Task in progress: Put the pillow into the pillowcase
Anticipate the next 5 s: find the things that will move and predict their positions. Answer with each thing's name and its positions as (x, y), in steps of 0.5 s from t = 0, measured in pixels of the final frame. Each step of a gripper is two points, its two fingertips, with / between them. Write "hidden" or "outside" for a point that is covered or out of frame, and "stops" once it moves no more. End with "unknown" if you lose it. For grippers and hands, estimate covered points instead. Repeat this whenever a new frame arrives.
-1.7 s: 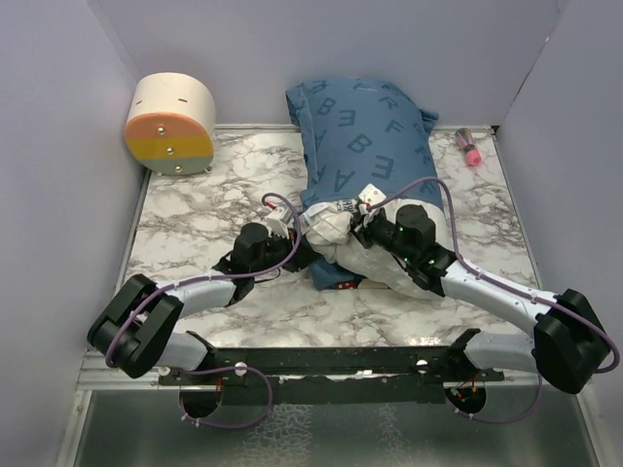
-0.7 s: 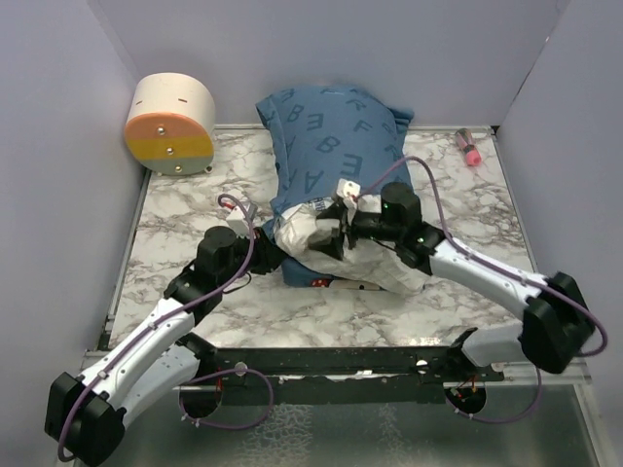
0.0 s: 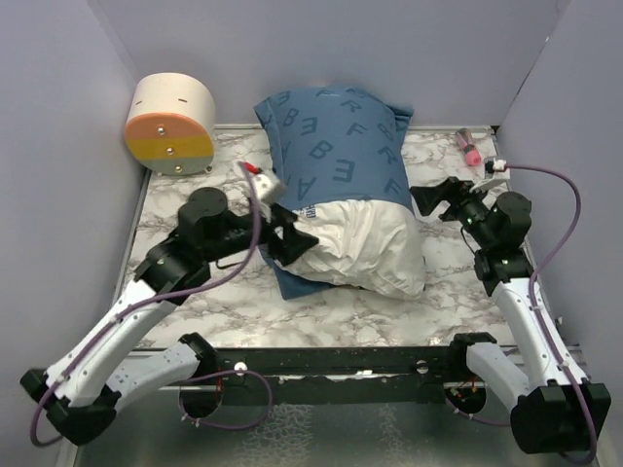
white pillow: (344, 193) (343, 190) (343, 182) (337, 179) (331, 176) (325, 173) (345, 179) (356, 175) (366, 176) (386, 191) (406, 205)
blue pillowcase with letters: (337, 182) (337, 178) (338, 177) (335, 176) (332, 174) (329, 173) (353, 179) (366, 177) (379, 178) (400, 196) (422, 213)
robot's left gripper: (300, 218)/(319, 239) (395, 268)/(382, 301) (392, 250)/(391, 251) (371, 207)/(371, 208) (366, 204)/(366, 205) (364, 202)/(364, 203) (371, 207)/(372, 208) (351, 197)/(351, 197) (343, 170)/(343, 170) (360, 218)/(360, 219) (352, 225)/(352, 226)
robot's right gripper: (412, 186)/(438, 185) (430, 211)/(447, 228) (428, 219)/(443, 235) (416, 231)/(432, 241) (391, 233)/(405, 239) (391, 234)/(391, 234) (396, 249)/(396, 249) (397, 247)/(397, 247) (390, 261)/(390, 260) (368, 283)/(368, 283) (325, 332)/(325, 332)

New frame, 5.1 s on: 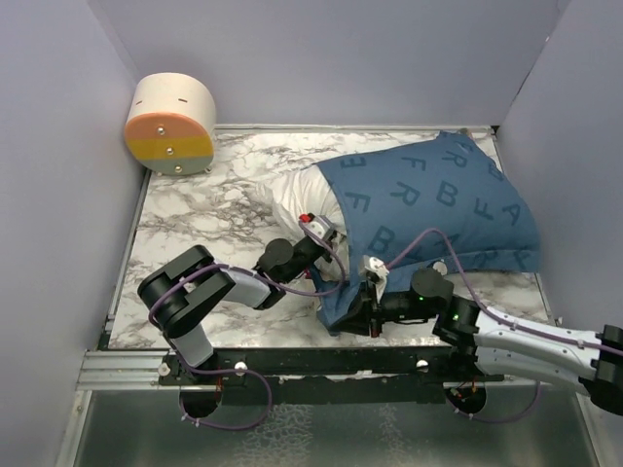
white pillow: (411, 208) (413, 205) (417, 209) (417, 210) (417, 212) (417, 212) (418, 212) (421, 212) (417, 218) (402, 221) (409, 222)
blue pillowcase with letters: (426, 217) (431, 215) (433, 219) (433, 219) (433, 220) (433, 220) (433, 220) (434, 220) (430, 225) (417, 226) (418, 226)
robot's left gripper: (348, 223)/(348, 224) (365, 240)/(366, 241) (337, 237)/(356, 258) (290, 255)/(315, 269) (275, 225)/(296, 224) (296, 231)/(312, 227) (305, 225)/(314, 222) (325, 227)/(332, 227) (341, 215)/(346, 215) (346, 204)/(349, 205) (338, 210)/(342, 213)
robot's right gripper: (330, 327)/(330, 327) (327, 327)/(327, 326) (344, 328)/(347, 297) (332, 252)/(354, 223) (349, 205)/(377, 192) (354, 207)/(369, 200) (358, 208)/(376, 199) (359, 210)/(360, 209) (318, 196)/(318, 196) (326, 181)/(327, 181) (307, 185)/(308, 184)

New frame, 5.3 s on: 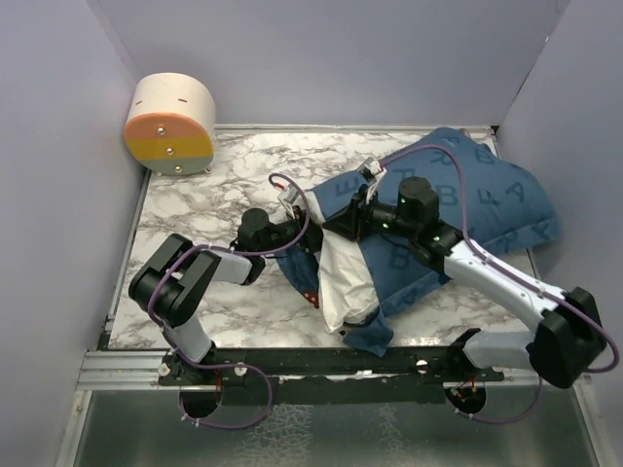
white pillow: (422, 222) (420, 225) (422, 225) (425, 225) (428, 226) (406, 226) (405, 216) (402, 214) (402, 214) (411, 203) (409, 204)
blue pillowcase with letters: (425, 226) (434, 229) (434, 229) (434, 229) (434, 229) (408, 224) (415, 212) (417, 211) (418, 211) (414, 215) (407, 217)
robot's left gripper: (334, 232)/(340, 235) (284, 230)/(307, 235) (284, 233)/(304, 235) (319, 229)/(337, 229) (355, 224)/(356, 225) (345, 218)/(346, 219) (322, 225)/(334, 229) (291, 249)/(313, 255) (318, 277)/(339, 281) (365, 234)/(366, 235) (368, 235)/(368, 236)
robot's right gripper: (323, 225)/(326, 221) (338, 236)/(351, 208) (334, 190)/(352, 176) (343, 203)/(356, 195) (338, 200)/(339, 199) (312, 197)/(313, 197) (340, 247)/(354, 222) (367, 244)/(394, 226) (380, 233)/(381, 232) (351, 219)/(352, 218) (334, 223)/(334, 223)

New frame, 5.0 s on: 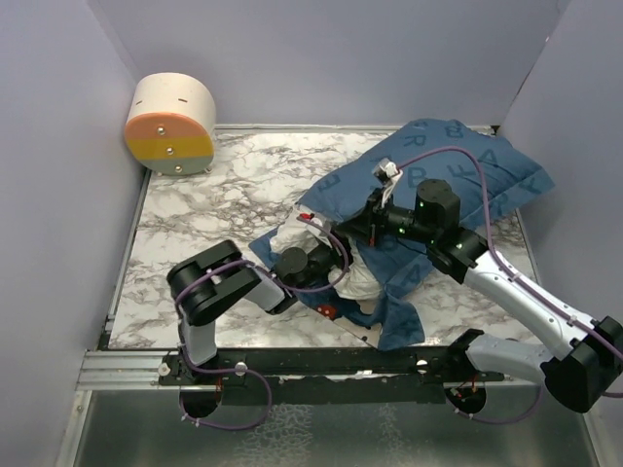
blue pillowcase with letters: (407, 217) (428, 209) (428, 209) (428, 211) (428, 215) (416, 212) (401, 207) (408, 206) (410, 205) (411, 205) (415, 206)
robot's left gripper: (367, 237)/(367, 238) (346, 249)/(361, 258) (333, 281)/(351, 290) (287, 245)/(313, 256) (298, 234)/(323, 232) (341, 212)/(342, 212) (342, 207)/(342, 207) (311, 228)/(331, 230) (286, 261)/(307, 264) (338, 276)/(360, 280) (374, 229)/(375, 230)
robot's right gripper: (335, 228)/(336, 227) (356, 271)/(368, 248) (359, 238)/(380, 215) (353, 221)/(377, 199) (334, 195)/(356, 180) (337, 185)/(338, 184) (315, 189)/(316, 189) (338, 240)/(353, 211) (369, 257)/(396, 242) (383, 247)/(385, 246) (358, 218)/(358, 217)

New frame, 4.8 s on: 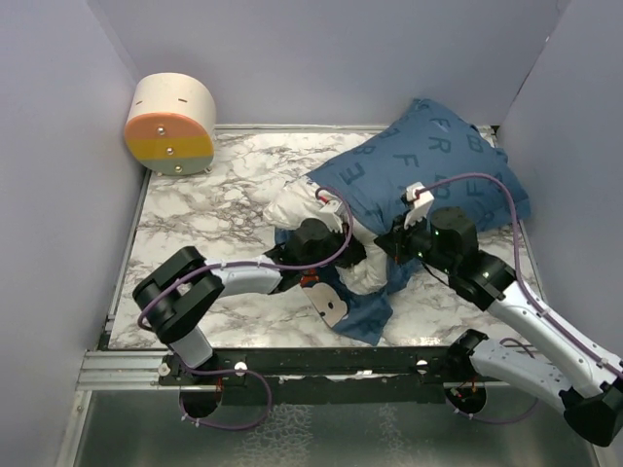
white pillow: (403, 193) (411, 195) (414, 199) (412, 203) (412, 204) (424, 205) (432, 206) (433, 207) (436, 207) (441, 207) (443, 207)
blue pillowcase with letters: (412, 205) (421, 207) (426, 207) (426, 209) (426, 209) (433, 210) (438, 210) (438, 210) (440, 210) (444, 208) (448, 207)
robot's left gripper: (370, 251)/(371, 252) (386, 224)/(387, 225) (349, 258)/(369, 269) (306, 277)/(332, 290) (279, 233)/(292, 234) (330, 217)/(335, 216) (289, 232)/(311, 232) (268, 256)/(286, 254) (272, 256)/(289, 253) (323, 244)/(336, 242) (342, 244)/(355, 240)
robot's right gripper: (373, 239)/(374, 239) (373, 212)/(374, 212) (373, 246)/(391, 232) (353, 242)/(371, 212) (312, 225)/(326, 198) (323, 246)/(334, 230) (317, 250)/(328, 228) (298, 235)/(321, 207) (345, 215)/(346, 214) (347, 205)/(349, 204) (354, 198)/(355, 197)

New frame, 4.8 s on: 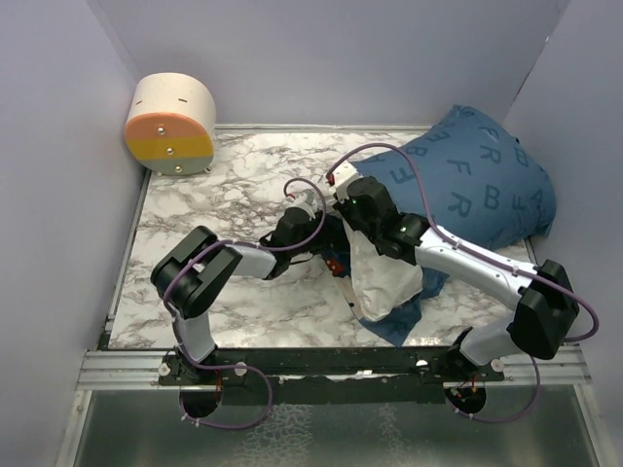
white pillow: (444, 207) (442, 207) (440, 206) (428, 210) (416, 211) (411, 210) (406, 213) (402, 216) (405, 218) stops
blue pillowcase with letters: (447, 207) (450, 206) (453, 206) (439, 211) (418, 217) stops
robot's left gripper: (341, 240)/(347, 238) (348, 239)/(365, 234) (368, 233)/(368, 233) (334, 241)/(334, 241) (288, 240)/(288, 240) (286, 239)/(286, 239) (294, 256)/(295, 256) (295, 254)/(295, 254) (291, 256)/(291, 256) (284, 246)/(284, 246) (286, 241)/(286, 241)
robot's right gripper: (350, 202)/(351, 201) (358, 196)/(359, 195) (364, 194)/(366, 193) (361, 188)/(363, 187) (355, 196)/(357, 195) (338, 211)/(341, 209) (321, 246)/(332, 227) (313, 230)/(320, 197) (301, 220)/(303, 218) (327, 218)/(328, 217) (313, 225)/(317, 220)

